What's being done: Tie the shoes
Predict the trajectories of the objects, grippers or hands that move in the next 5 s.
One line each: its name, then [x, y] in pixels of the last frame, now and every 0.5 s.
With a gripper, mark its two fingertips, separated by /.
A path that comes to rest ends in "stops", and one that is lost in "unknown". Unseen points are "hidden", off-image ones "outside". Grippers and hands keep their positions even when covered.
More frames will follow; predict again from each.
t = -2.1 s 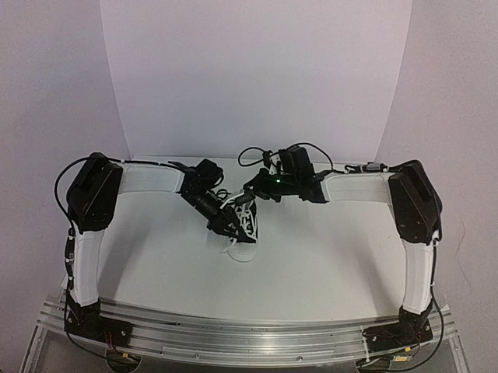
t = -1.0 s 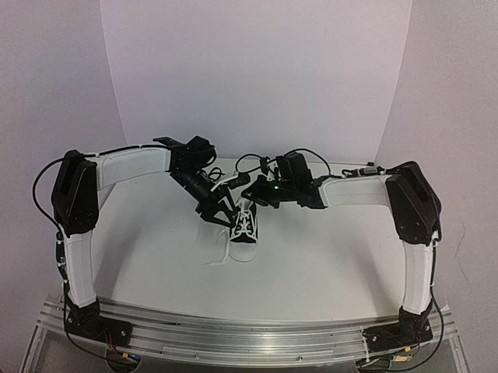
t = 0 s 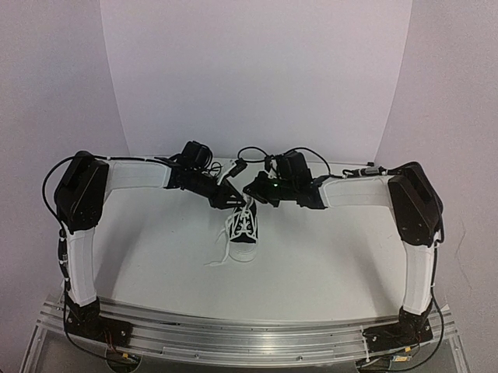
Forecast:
robot's left gripper: [241, 199]/[244, 204] [243, 199]/[246, 204] [245, 202]/[245, 202] [242, 202]/[243, 202] [240, 202]/[240, 202] [237, 202]/[237, 202] [235, 201]/[236, 201] [236, 201]/[236, 202] [237, 202]/[237, 203] [229, 230]/[229, 231] [220, 236]/[213, 250]
robot's right gripper: [245, 191]/[245, 191] [243, 189]/[243, 190] [242, 190]/[242, 190] [237, 187]/[256, 195] [219, 233]/[232, 228] [222, 233]/[231, 228] [223, 234]/[231, 230] [231, 235]/[231, 235] [247, 223]/[247, 223] [249, 221]/[249, 221] [248, 218]/[248, 218]

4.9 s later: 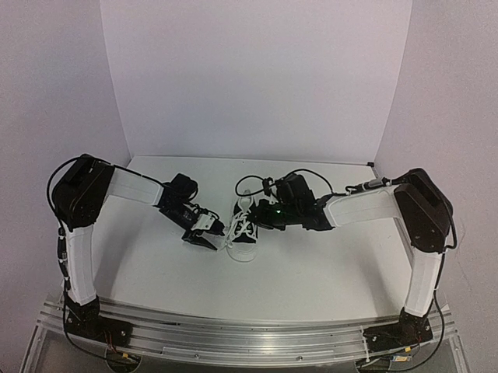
robot's left gripper: [223, 235]/[216, 249] [221, 201]/[218, 211] [242, 207]/[242, 215] [238, 210]/[238, 215] [236, 213]/[236, 213] [236, 210]/[236, 211] [238, 206]/[238, 213] [238, 214]/[238, 214] [238, 210]/[238, 210] [240, 208]/[240, 209] [239, 215]/[240, 216]

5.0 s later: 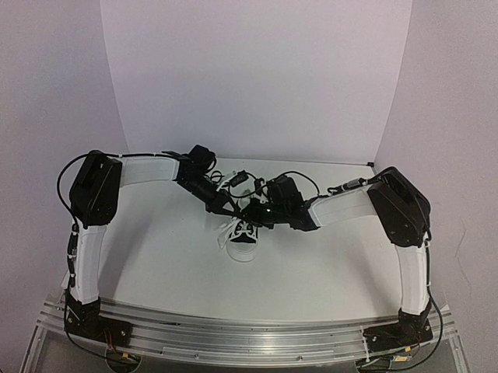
robot's left gripper: [239, 215]/[239, 215] [239, 205]/[239, 212] [237, 205]/[237, 210] [240, 208]/[240, 214] [240, 210]/[240, 214] [239, 214]/[239, 214] [239, 208]/[239, 208] stops
robot's right gripper: [240, 215]/[240, 215] [242, 214]/[242, 214] [243, 214]/[243, 214] [243, 215]/[243, 215] [243, 216]/[243, 216] [243, 215]/[243, 215] [244, 212]/[250, 214] [238, 211]/[249, 208] [208, 246]/[214, 226] [212, 244]/[216, 227] [216, 239]/[219, 226]

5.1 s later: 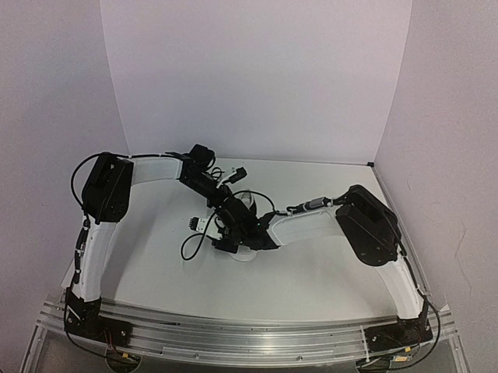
robot's left gripper: [239, 208]/[239, 208] [238, 209]/[239, 209] [238, 205]/[238, 205] [237, 204]/[237, 204] [227, 195]/[227, 195] [229, 198]/[231, 204] [230, 206]/[232, 210] [235, 216]/[235, 216] [227, 209]/[228, 209] [220, 201]/[220, 201] [218, 201]/[218, 202]
robot's right gripper: [216, 238]/[219, 225] [224, 227]/[224, 227] [232, 226]/[232, 226] [255, 221]/[255, 221] [266, 229]/[266, 229] [262, 224]/[262, 224] [262, 224]/[262, 224] [262, 224]/[262, 224] [272, 229]/[272, 229] [276, 229]/[276, 229] [280, 222]/[280, 222]

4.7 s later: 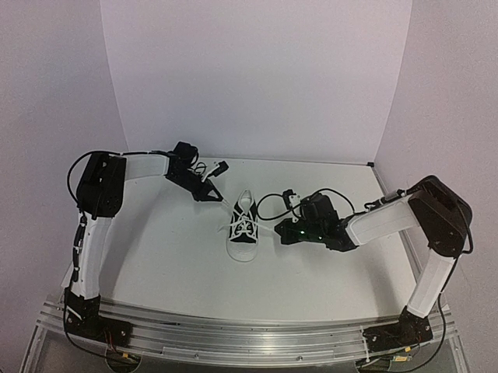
robot's left gripper: [220, 199]/[220, 199] [217, 202]/[217, 203] [215, 202]/[215, 203] [216, 191]/[218, 197] [218, 187]/[219, 195] [242, 214]/[241, 223] [242, 215]/[241, 224] [243, 218]/[243, 218] [242, 215]/[242, 215] [240, 213]/[240, 213] [236, 213]/[236, 213]
robot's right gripper: [277, 228]/[277, 228] [278, 224]/[278, 224] [277, 226]/[277, 226] [268, 214]/[269, 214] [252, 193]/[265, 195] [264, 191]/[276, 195] [265, 194]/[276, 198] [265, 195]/[276, 198] [258, 202]/[265, 203] [244, 215]/[249, 215] [244, 218]/[249, 219]

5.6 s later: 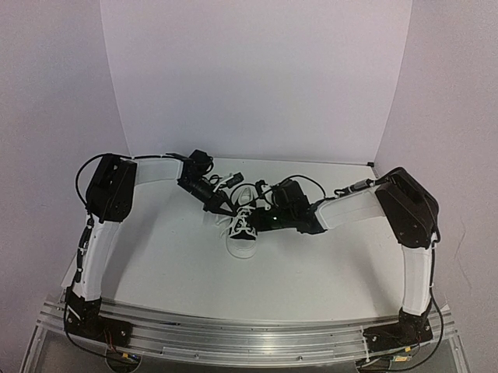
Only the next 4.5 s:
robot's right gripper: [248, 220]/[251, 220] [240, 213]/[242, 212] [242, 219]/[242, 219] [240, 220]/[241, 219] [240, 221]/[240, 221] [244, 224]/[244, 224] [235, 213]/[240, 212] [237, 219]/[243, 217] [240, 222]/[245, 220] [243, 221]/[243, 221]

